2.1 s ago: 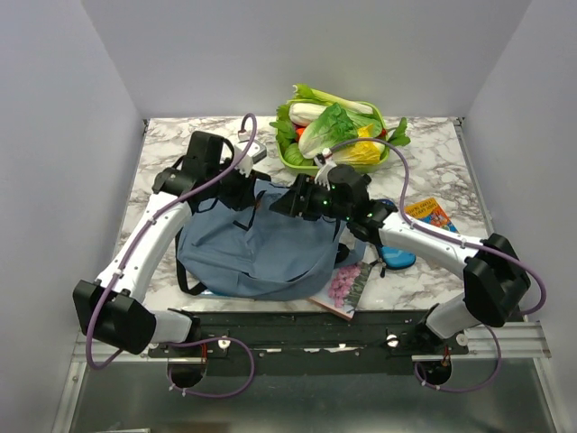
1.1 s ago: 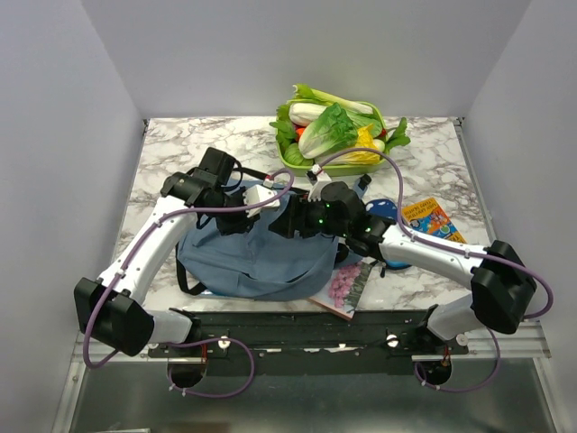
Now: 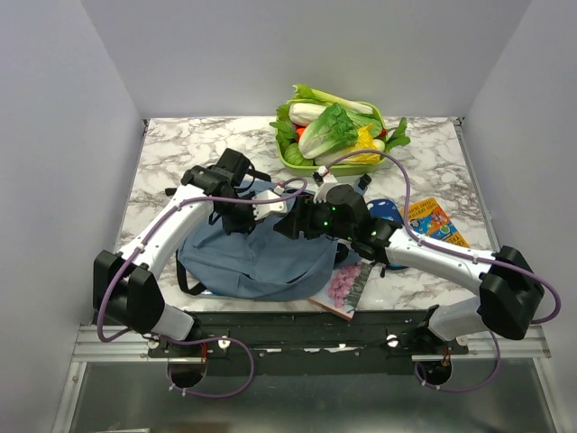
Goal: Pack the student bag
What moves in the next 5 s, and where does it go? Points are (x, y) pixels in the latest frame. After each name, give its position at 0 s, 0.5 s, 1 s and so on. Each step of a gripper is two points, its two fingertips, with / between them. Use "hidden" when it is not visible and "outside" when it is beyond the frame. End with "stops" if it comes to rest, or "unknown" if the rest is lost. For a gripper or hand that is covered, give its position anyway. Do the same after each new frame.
blue fabric backpack: (259, 244) (258, 240) (258, 242) (258, 243) (258, 243) (256, 247) (252, 258) (256, 251) (255, 250) (255, 251) (255, 238)
robot's left gripper: (246, 232)/(246, 232) (250, 215)/(250, 215) (250, 224)/(250, 224) (255, 222)/(255, 222) (255, 223)/(255, 223) (255, 226)/(255, 226) (261, 213)/(261, 213) (266, 190)/(266, 191) (251, 179)/(265, 198) (257, 218)/(265, 230) (258, 196)/(258, 196)
robot's right gripper: (275, 226)/(290, 224) (258, 237)/(275, 230) (242, 242)/(263, 231) (249, 267)/(267, 253) (238, 254)/(251, 245) (247, 249)/(247, 249) (235, 274)/(235, 274) (236, 270)/(241, 262) (290, 187)/(311, 178) (309, 205)/(329, 199) (320, 209)/(320, 209)

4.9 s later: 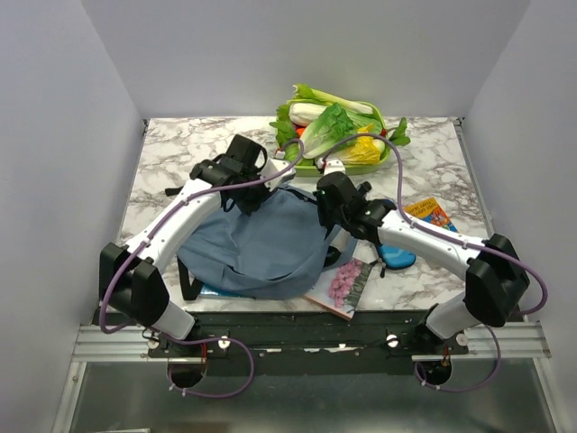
blue fabric backpack: (256, 244) (252, 216) (252, 236) (252, 244) (252, 244) (252, 244) (253, 244) (250, 244) stops
robot's left gripper: (258, 208)/(258, 208) (251, 184)/(251, 184) (248, 205)/(248, 205) (249, 215)/(249, 215) (250, 216)/(250, 216) (250, 217)/(250, 217) (250, 216)/(250, 216) (249, 214)/(249, 214) stops
robot's right gripper: (320, 210)/(320, 210) (299, 235)/(299, 235) (302, 216)/(316, 210) (297, 202)/(308, 195) (294, 209)/(303, 202) (294, 204)/(294, 204) (298, 200)/(298, 200) (298, 223)/(298, 223) (296, 234)/(300, 230) (292, 228)/(298, 223) (297, 227)/(305, 222)

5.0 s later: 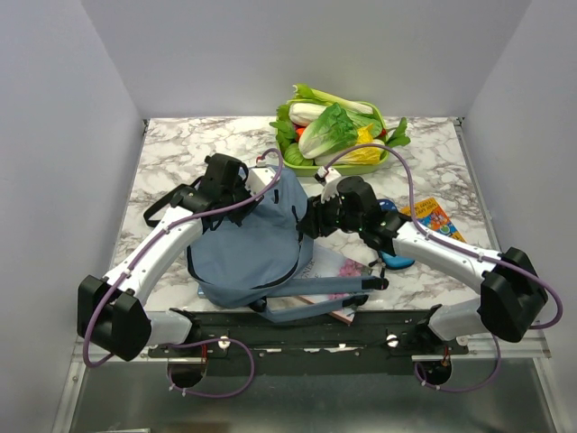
robot's left gripper: (250, 211)/(250, 211) (250, 211)/(250, 211) (250, 211)/(250, 211) (250, 211)/(250, 211) (251, 209)/(251, 209) (272, 163)/(285, 190) (298, 204)/(288, 231) (312, 216)/(297, 237) (306, 225)/(297, 235) (300, 229)/(300, 229) (277, 186)/(277, 186)
robot's right gripper: (297, 227)/(305, 222) (298, 222)/(306, 217) (297, 224)/(303, 220) (298, 222)/(298, 222) (297, 222)/(297, 222) (299, 235)/(299, 235) (303, 239)/(303, 239) (303, 238)/(303, 238) (304, 238)/(304, 238) (305, 238)/(305, 238) (308, 233)/(308, 233)

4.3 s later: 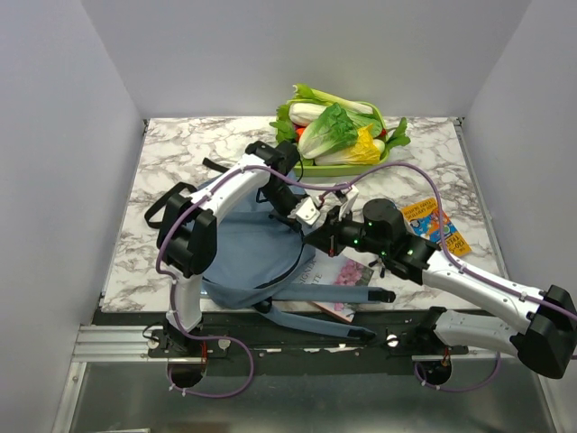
blue fabric backpack: (251, 241) (244, 238) (237, 235) (230, 233) (230, 233) (230, 234) (231, 235) (228, 235) (228, 235) (231, 235) (236, 235)
robot's left gripper: (299, 231)/(299, 232) (295, 206)/(295, 206) (256, 172)/(256, 172) (261, 188)/(261, 188) (262, 187)/(262, 187) (264, 187)/(264, 187) (266, 189)/(266, 205) (286, 205)/(279, 225) (291, 214)/(285, 224) (290, 219)/(290, 219) (288, 191)/(288, 191)
robot's right gripper: (304, 238)/(304, 238) (307, 235)/(307, 235) (309, 232)/(309, 232) (290, 206)/(307, 193) (286, 227)/(300, 216) (288, 229)/(291, 227) (294, 236)/(294, 236) (294, 236)/(294, 236) (295, 238)/(295, 238) (297, 236)/(297, 236) (301, 237)/(301, 237)

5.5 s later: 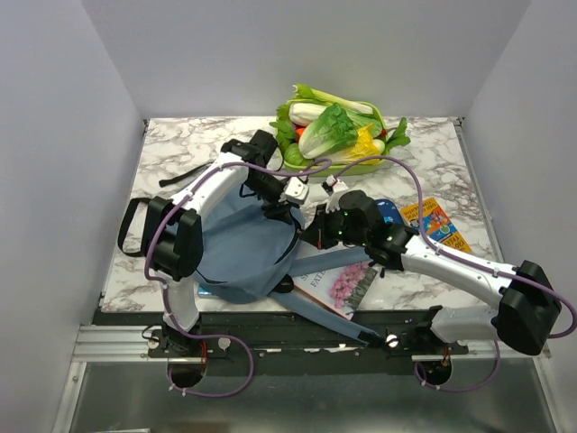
blue fabric backpack: (236, 236) (240, 233) (242, 224) (236, 228) (236, 231) (236, 231) (237, 231) (237, 231) (240, 232) (242, 233) (246, 223)
white book with pink flowers: (334, 275) (336, 274) (341, 269) (343, 267) (343, 267) (343, 267) (343, 267) (343, 267) (345, 267) (346, 268) (350, 262)
robot's left gripper: (298, 209)/(292, 223) (300, 218)/(300, 218) (289, 181)/(289, 181) (273, 163)/(276, 167) (292, 197)/(289, 210) (303, 212)/(295, 225) (301, 216)/(301, 216) (286, 185)/(285, 192) (316, 193)/(310, 209) (309, 221)/(304, 227) (317, 197)/(317, 197)

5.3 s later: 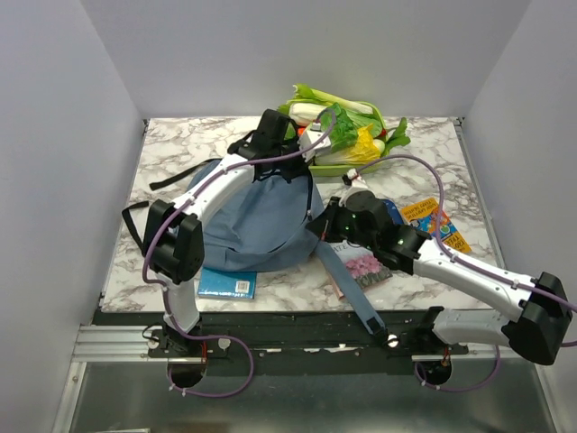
blue fabric backpack: (250, 216) (244, 210) (241, 208) (240, 205) (241, 206) (243, 213) (244, 212) (245, 212) (244, 210) (240, 205) (242, 198)
robot's left gripper: (306, 171)/(306, 171) (294, 157)/(294, 157) (295, 157)/(295, 157) (291, 148)/(291, 148) (301, 154)/(301, 154) (272, 158)/(278, 164) (285, 202)/(294, 213) (295, 211)/(305, 226) (294, 213)/(294, 213) (271, 189)/(271, 189) (232, 155)/(232, 155)
robot's right gripper: (308, 226)/(308, 226) (286, 232)/(286, 232) (254, 247)/(254, 247) (238, 250)/(238, 250) (241, 273)/(254, 260) (282, 234)/(303, 224) (306, 225)/(322, 221) (316, 236)/(326, 235) (317, 238)/(326, 237) (309, 215)/(318, 214) (291, 211)/(299, 209)

